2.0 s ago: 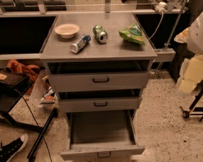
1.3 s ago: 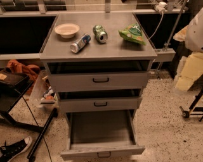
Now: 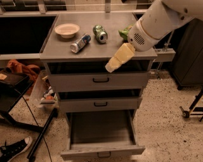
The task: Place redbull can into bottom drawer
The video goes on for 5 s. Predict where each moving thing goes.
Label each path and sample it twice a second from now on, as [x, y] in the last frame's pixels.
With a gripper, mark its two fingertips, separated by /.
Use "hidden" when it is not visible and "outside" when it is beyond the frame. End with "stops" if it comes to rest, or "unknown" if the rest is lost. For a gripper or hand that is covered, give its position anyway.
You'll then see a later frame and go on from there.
robot gripper with yellow fingers: [108, 69]/[121, 37] [106, 68]/[119, 36] [101, 63]/[116, 33] [84, 52]/[105, 29] [71, 45]/[96, 26] [61, 39]/[88, 25] [58, 38]/[87, 26] [59, 38]/[91, 30] [61, 38]/[94, 33] [60, 38]/[96, 36] [60, 40]/[96, 39]

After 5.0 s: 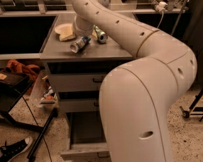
blue and silver Red Bull can: [81, 43] [81, 43] [80, 44] [79, 44] [81, 44] [82, 43] [83, 43] [84, 48] [83, 57] [83, 66] [83, 70]
robot gripper with yellow fingers: [60, 40]/[96, 39] [59, 40]/[95, 40] [60, 42]/[92, 42] [64, 44]/[88, 43] [69, 45]/[88, 44] [75, 45]/[88, 44] [77, 46]/[89, 44] [77, 49]/[87, 47] [75, 57]/[81, 53] [75, 67]/[80, 63] [75, 70]/[80, 66]

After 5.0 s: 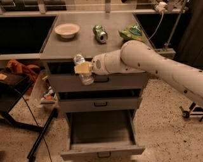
blue and silver Red Bull can: [83, 70] [84, 79] [89, 99] [93, 114] [97, 123] [99, 129] [98, 129] [97, 131] [94, 133] [94, 134] [93, 135]
robot gripper with yellow fingers: [75, 70]/[80, 66] [76, 81]/[81, 76] [82, 102]/[87, 97] [87, 116]/[91, 111] [91, 125]/[94, 121] [93, 130]/[97, 126] [93, 130]/[96, 126] [91, 131]/[94, 127] [89, 133]/[92, 130] stops

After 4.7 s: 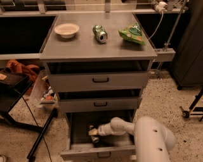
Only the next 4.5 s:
blue and silver Red Bull can: [94, 134] [93, 135] [93, 137] [92, 138] [88, 139] [85, 140] stops
robot gripper with yellow fingers: [89, 134]/[91, 131] [88, 134]/[91, 132] [88, 135]/[91, 132] [87, 135]/[90, 133] [85, 134]/[89, 132] [85, 134]/[88, 131] [87, 134]/[90, 132] [103, 124]/[106, 122] [110, 123]/[113, 122] [112, 125]/[115, 123]

